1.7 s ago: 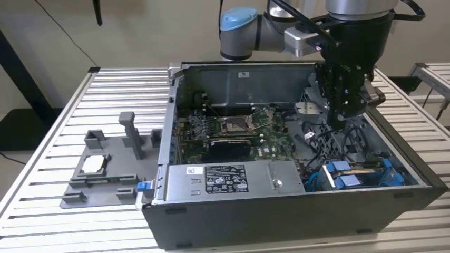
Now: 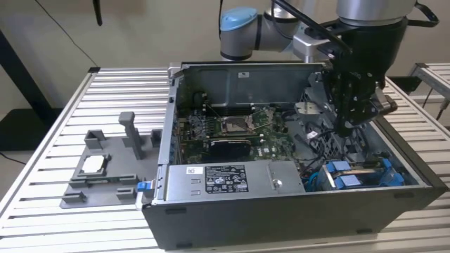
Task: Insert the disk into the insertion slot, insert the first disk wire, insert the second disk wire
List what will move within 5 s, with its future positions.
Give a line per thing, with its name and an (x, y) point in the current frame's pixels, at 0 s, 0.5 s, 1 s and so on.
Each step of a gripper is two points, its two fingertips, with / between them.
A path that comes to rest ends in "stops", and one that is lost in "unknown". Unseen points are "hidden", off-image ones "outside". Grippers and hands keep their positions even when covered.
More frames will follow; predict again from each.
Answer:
black disk cable: (321, 137) (324, 136) (325, 136) (324, 136) (324, 136) (325, 136) (327, 137) (328, 137) stops
gripper: (340, 131)/(342, 133) (344, 136)/(346, 138) (348, 140)/(350, 143) (346, 138)/(348, 140) (343, 134)/(345, 136) (346, 137)/(348, 140) (349, 142)/(351, 144) (351, 145)/(353, 148) (351, 145)/(353, 148) (353, 147)/(355, 150) (355, 149)/(357, 151)

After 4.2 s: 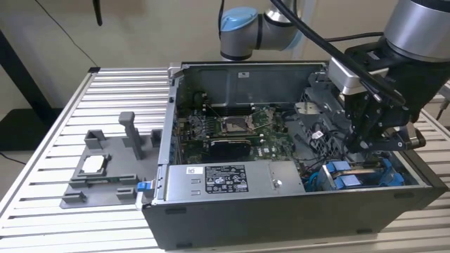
gripper: (352, 146)/(354, 149) (354, 148)/(356, 151) (355, 149)/(357, 152) (356, 150)/(358, 153) (356, 151)/(358, 154) (356, 151)/(358, 153) (356, 151)/(358, 154) (355, 150)/(357, 153) (355, 152)/(357, 155) (357, 154)/(358, 156) (358, 155)/(359, 158)

